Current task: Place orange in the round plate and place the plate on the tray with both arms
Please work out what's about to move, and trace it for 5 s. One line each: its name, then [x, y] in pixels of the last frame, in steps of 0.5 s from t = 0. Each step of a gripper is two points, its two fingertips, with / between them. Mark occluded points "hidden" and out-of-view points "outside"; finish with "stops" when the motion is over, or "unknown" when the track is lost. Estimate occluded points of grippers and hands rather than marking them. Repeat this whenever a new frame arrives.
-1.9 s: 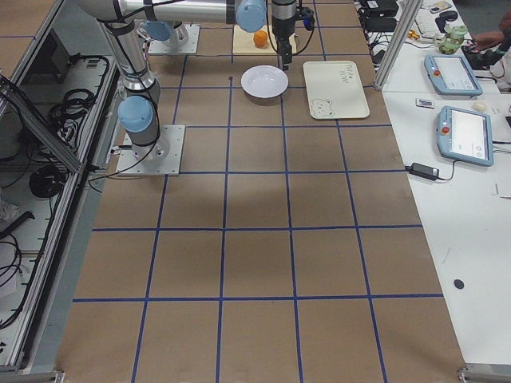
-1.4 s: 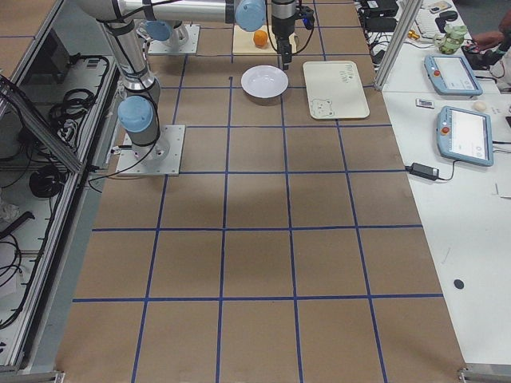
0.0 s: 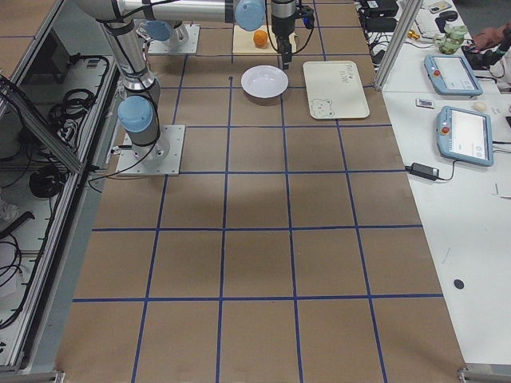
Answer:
orange: [260, 37] [260, 37] [260, 37] [260, 37] [260, 37] [262, 39] [265, 41] [268, 43] [269, 52] [270, 63] [270, 74]
robot's left gripper: outside outside outside/[269, 9] [261, 16]/[258, 28] [264, 26]/[259, 37] [264, 33]/[259, 43] [265, 35]/[261, 44] [270, 38]/[270, 47] [267, 52]/[269, 61] [265, 67]/[270, 74] [265, 71]/[271, 79]

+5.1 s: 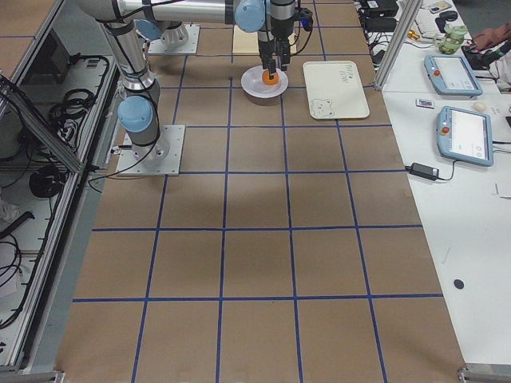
white round plate: [264, 81] [264, 81] [264, 81] [264, 81] [264, 81] [264, 81] [264, 81] [265, 81] [265, 81] [270, 77] [282, 71]
robot's left gripper: [266, 69]/[272, 78] [270, 52]/[275, 62] [266, 22]/[268, 32] [262, 3]/[262, 13] outside outside outside outside outside outside outside
robot's right gripper: [279, 56]/[283, 71] [285, 58]/[288, 75] [287, 66]/[286, 87] [276, 80]/[273, 100] [272, 80]/[269, 99] [270, 84]/[267, 103] [268, 86]/[265, 104] [266, 88]/[264, 100] [266, 95]/[265, 99] [271, 93]/[270, 95] [279, 87]/[279, 88]

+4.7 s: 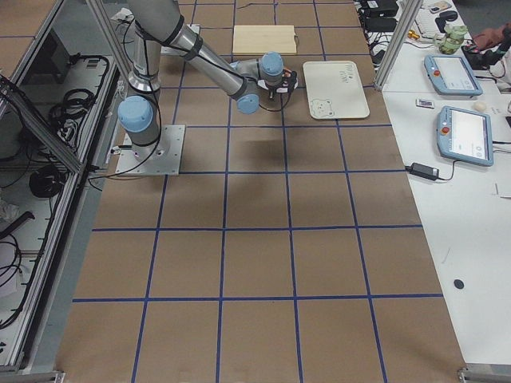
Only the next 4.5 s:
orange: hidden [300, 60] hidden hidden hidden hidden hidden [336, 80] stops
white round plate: [273, 75] [289, 68] [310, 68] [331, 74] [333, 81] stops
robot's right gripper: [275, 90]/[274, 91] [287, 83]/[286, 84] [318, 77]/[317, 79] [334, 84]/[334, 86] [334, 91]/[334, 94] [343, 85]/[341, 98] [329, 74]/[328, 88] [289, 48]/[290, 64] [279, 43]/[283, 59] [284, 44]/[288, 60]

